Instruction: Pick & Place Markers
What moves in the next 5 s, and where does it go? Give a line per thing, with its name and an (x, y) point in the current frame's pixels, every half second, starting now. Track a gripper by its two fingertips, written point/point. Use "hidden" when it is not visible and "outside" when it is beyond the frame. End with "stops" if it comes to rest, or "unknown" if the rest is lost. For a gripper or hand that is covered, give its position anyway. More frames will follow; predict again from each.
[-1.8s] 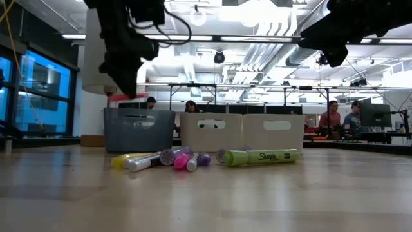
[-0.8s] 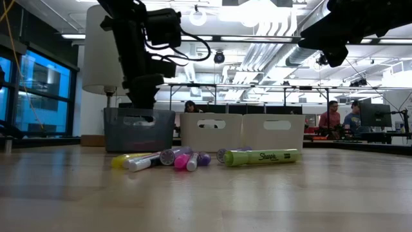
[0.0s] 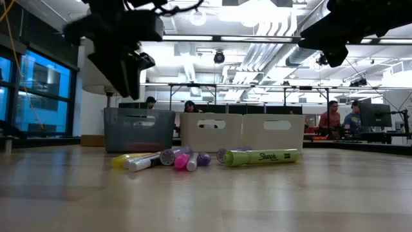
yellow highlighter: (133, 160) (133, 160) (133, 160) (133, 160) (133, 160) (127, 159) (121, 158) (115, 157) (114, 128) (114, 99) (112, 78)
red dry-erase marker: (145, 160) (145, 160) (145, 160) (145, 160) (145, 160) (151, 160) (156, 160) (162, 160) stops
black Expo marker: (151, 162) (151, 162) (151, 162) (151, 162) (151, 162) (159, 162) (167, 162) (174, 162) stops
thick lavender marker: (176, 155) (176, 155) (176, 155) (176, 155) (176, 155) (180, 156) (183, 156) (187, 156) stops
pink highlighter: (182, 160) (182, 160) (182, 160) (182, 160) (182, 160) (188, 161) (194, 161) (200, 161) stops
white and pink marker: (193, 162) (193, 162) (193, 162) (193, 162) (193, 162) (199, 162) (205, 162) (210, 162) stops
purple highlighter: (203, 159) (203, 159) (203, 159) (203, 159) (203, 159) (208, 159) (213, 159) (218, 159) stops
robot's left gripper: (136, 98)/(127, 96) (123, 106)/(100, 108) (147, 135)/(124, 141) (137, 145)/(127, 146) (135, 154)/(142, 151) (131, 165)/(140, 164) (118, 166)/(123, 167) (117, 167)/(118, 168) (120, 149)/(121, 149) (128, 101)/(129, 100) (118, 76)/(119, 75)

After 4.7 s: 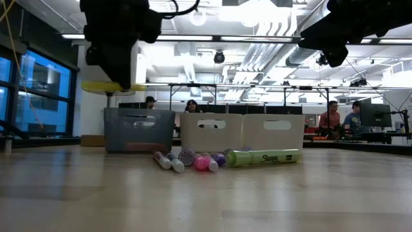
yellow highlighter: (114, 87) (111, 72) (125, 72) (135, 85) (137, 101) (139, 115) (141, 121) (139, 139) (138, 147) stops
robot's left gripper: (125, 90)/(126, 89) (114, 71)/(116, 70) (134, 70)/(136, 70) (146, 85)/(147, 85) (148, 105)/(148, 105) (146, 111)/(146, 111) (148, 118)/(148, 118) (148, 118)/(148, 119) (147, 105)/(147, 105) (146, 90)/(144, 87) (122, 84)/(116, 79)

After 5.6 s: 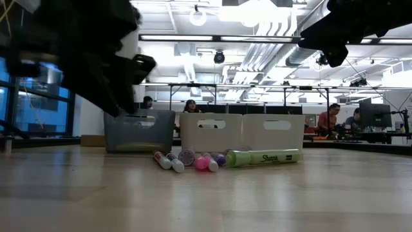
red dry-erase marker: (162, 160) (162, 160) (162, 160) (161, 160) (160, 160) (158, 160) (154, 160) (150, 160) (147, 160) (171, 136) (223, 83)
black Expo marker: (174, 162) (174, 162) (174, 162) (174, 162) (172, 161) (173, 161) (173, 161) (173, 161) (174, 161) (183, 161) (194, 160)
thick lavender marker: (187, 156) (187, 156) (187, 156) (187, 156) (187, 156) (187, 156) (187, 156) (187, 156) (188, 156) (193, 155) (199, 155)
pink highlighter: (200, 161) (200, 161) (200, 161) (200, 161) (200, 161) (200, 161) (200, 161) (200, 161) (201, 161) (212, 161) (226, 162)
white and pink marker: (210, 162) (210, 162) (210, 162) (210, 162) (210, 162) (210, 162) (210, 162) (210, 162) (211, 162) (222, 162) (237, 162)
purple highlighter: (218, 159) (218, 159) (218, 159) (218, 159) (218, 159) (218, 159) (218, 159) (218, 159) (218, 159) (224, 159) (233, 158)
thick lavender marker: (238, 154) (238, 154) (238, 154) (238, 154) (238, 154) (238, 154) (238, 154) (238, 154) (238, 154) (243, 154) (250, 154)
yellow-green Sharpie highlighter: (263, 157) (263, 157) (263, 157) (263, 157) (263, 157) (263, 157) (263, 157) (263, 157) (264, 157) (271, 157) (282, 157)
robot's left gripper: (136, 115)/(123, 116) (149, 138)/(136, 143) (164, 135)/(140, 145) (162, 149)/(139, 159) (165, 155)/(141, 165) (156, 160)/(133, 168) (153, 154)/(128, 159) (155, 162)/(130, 166) (142, 165)/(134, 166) (162, 153)/(157, 153) (221, 79)/(218, 79)

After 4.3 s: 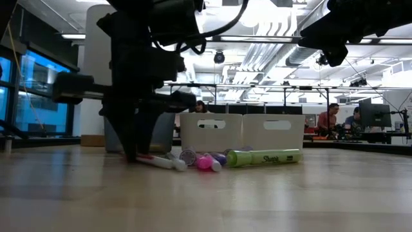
red dry-erase marker: (147, 160) (207, 101) (247, 55) (279, 18) (284, 14) (289, 5) (289, 5) (289, 6) (290, 5) (290, 6) (290, 10)
black Expo marker: (175, 161) (194, 160) stops
thick lavender marker: (189, 156) (199, 155) stops
pink highlighter: (202, 161) (226, 162) stops
white and pink marker: (212, 162) (237, 162) stops
purple highlighter: (218, 159) (233, 158) stops
thick lavender marker: (238, 154) (250, 154) stops
yellow-green Sharpie highlighter: (264, 157) (283, 157) stops
robot's left gripper: (143, 164)/(139, 165) (194, 109)/(190, 109) (243, 58)/(241, 57) (274, 24)/(275, 22) (282, 13)/(283, 12) (287, 2)/(289, 0) (287, 4)/(288, 2) (287, 4)/(288, 2) (286, 5)/(289, 1) (281, 6)/outside outside
robot's right gripper: (300, 32)/(298, 40) (300, 32)/(298, 40) (300, 32)/(298, 40) (302, 26)/(299, 34) (334, 2)/(327, 13) outside outside outside outside outside outside

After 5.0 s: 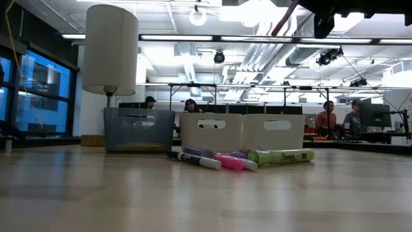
red dry-erase marker: (290, 10) (285, 24) (264, 32) (229, 65) (211, 97) (209, 114) hidden hidden hidden hidden hidden
robot's left gripper: outside (217, 18)/(220, 9) (188, 21)/(192, 11) (169, 24)/(170, 12) (148, 12)/outside (144, 7)/outside (143, 3)/outside (142, 2)/outside (143, 3)/outside (144, 3)/outside (145, 6)/outside
robot's right gripper: outside (288, 3)/(288, 5) (272, 13)/(271, 16) (222, 45)/(222, 47) (205, 84)/(206, 86) (204, 103)/(206, 105) (203, 103)/(209, 109) (210, 85)/(215, 93) (218, 52)/(219, 62) (263, 66)/(253, 73) (308, 112)/(286, 116)

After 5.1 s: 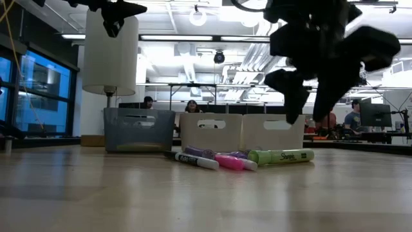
yellow-green Sharpie highlighter: (281, 157) (281, 157) (281, 157) (281, 156) (283, 156) (295, 133) (267, 77) (264, 84) (268, 94) (270, 102) hidden
robot's right gripper: (311, 122)/(288, 124) (310, 147)/(283, 143) (306, 168)/(280, 162) (303, 172)/(289, 170) (305, 174)/(301, 174) (303, 136)/(300, 139) (268, 78)/(269, 82) (258, 85)/(261, 88) (266, 96)/(271, 99) (263, 109)/(267, 112) (265, 115)/(269, 118)

